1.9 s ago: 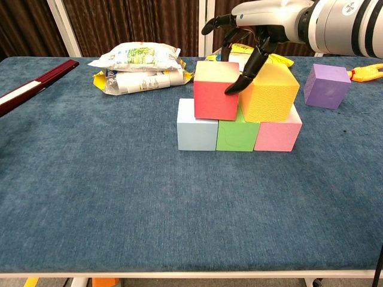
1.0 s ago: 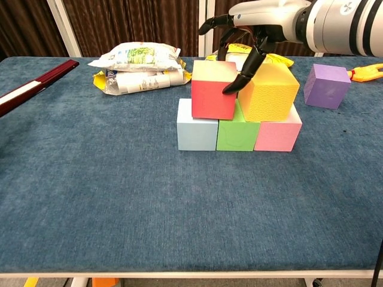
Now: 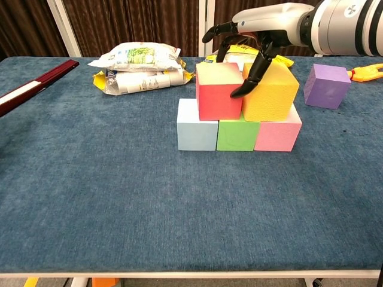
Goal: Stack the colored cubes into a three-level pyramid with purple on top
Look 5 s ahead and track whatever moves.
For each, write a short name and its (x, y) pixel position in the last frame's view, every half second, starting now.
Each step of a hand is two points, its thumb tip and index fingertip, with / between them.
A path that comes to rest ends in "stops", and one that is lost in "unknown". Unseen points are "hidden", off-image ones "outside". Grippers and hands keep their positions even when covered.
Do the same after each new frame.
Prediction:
five-fingered robot hand: (232, 96)/(218, 63) (239, 88)/(220, 43) (292, 85)/(288, 40) (313, 91)/(311, 45) (294, 104)/(282, 55) (285, 106)/(273, 56) (288, 90)/(278, 40) (283, 57)/(275, 11) (291, 46)/(289, 2) (334, 78)/(330, 32) (333, 94)/(336, 61)

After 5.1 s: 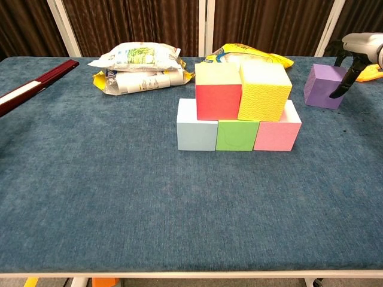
purple cube: (327, 86) (327, 48) (309, 16) (271, 23) (256, 39) (255, 41) (254, 42) (249, 45) (245, 48) stops
five-fingered robot hand: (331, 96)/(336, 66) (331, 52)/(336, 25) (318, 13)/(316, 0) (282, 19)/(279, 1) (263, 38)/(262, 8) (261, 41)/(258, 11) (259, 42)/(256, 13) (252, 45)/(251, 16) (248, 47)/(248, 18) (249, 49)/(241, 18) (255, 46)/(240, 8)

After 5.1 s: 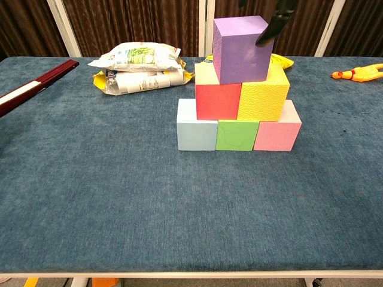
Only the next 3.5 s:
five-fingered robot hand: (257, 45)/(241, 6) (279, 42)/(263, 5) (256, 44)/(256, 19) (254, 46)/(255, 20) (256, 47)/(254, 19) (273, 47)/(263, 14) (342, 39)/(333, 7) outside

